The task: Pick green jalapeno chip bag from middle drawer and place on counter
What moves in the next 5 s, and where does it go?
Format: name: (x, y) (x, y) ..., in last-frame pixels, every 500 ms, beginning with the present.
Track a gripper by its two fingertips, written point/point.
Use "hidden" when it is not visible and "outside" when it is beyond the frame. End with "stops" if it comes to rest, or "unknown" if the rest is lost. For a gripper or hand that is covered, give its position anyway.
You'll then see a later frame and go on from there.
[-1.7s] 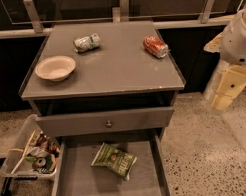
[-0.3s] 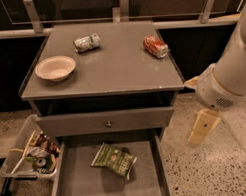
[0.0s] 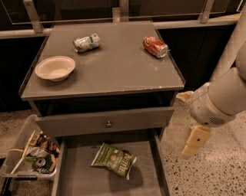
robot gripper: (176, 96)/(184, 157) (176, 94)/(184, 156) (173, 98)/(181, 159) (164, 105)/(166, 161) (158, 113)/(155, 165) (156, 117)/(152, 168) (151, 123)/(147, 172) (144, 129)/(139, 174) (140, 136)/(133, 177) (138, 137)/(130, 178) (135, 139)/(126, 177)

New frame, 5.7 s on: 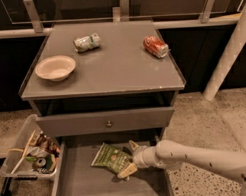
green jalapeno chip bag: (114, 161) (114, 161) (114, 161) (114, 159) (114, 158) (114, 157) (120, 154) (128, 149) (136, 142) (142, 134) (143, 131)
robot gripper: (130, 141)/(119, 176) (128, 144)/(117, 176) (125, 147)/(115, 174) (122, 150)/(115, 169) (119, 153)/(116, 164) (118, 154)/(117, 160) (125, 150)/(124, 157) (133, 145)/(132, 152) (142, 138)/(141, 146) (149, 130)/(148, 139) (151, 126)/(150, 136)

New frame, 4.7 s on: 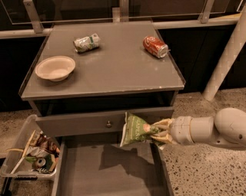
green jalapeno chip bag: (143, 131) (143, 128) (141, 122) (141, 104) (141, 85) (140, 83) (136, 75) (128, 67) (125, 61) (120, 58) (114, 55)
robot gripper: (151, 126)/(150, 136) (151, 124)/(150, 134) (151, 117)/(151, 129) (152, 97)/(152, 112) (153, 77)/(153, 94) (151, 75)/(151, 91) (147, 68)/(146, 83) (139, 60)/(137, 72) (136, 57)/(133, 67) (131, 54)/(127, 64) (125, 51)/(121, 60)

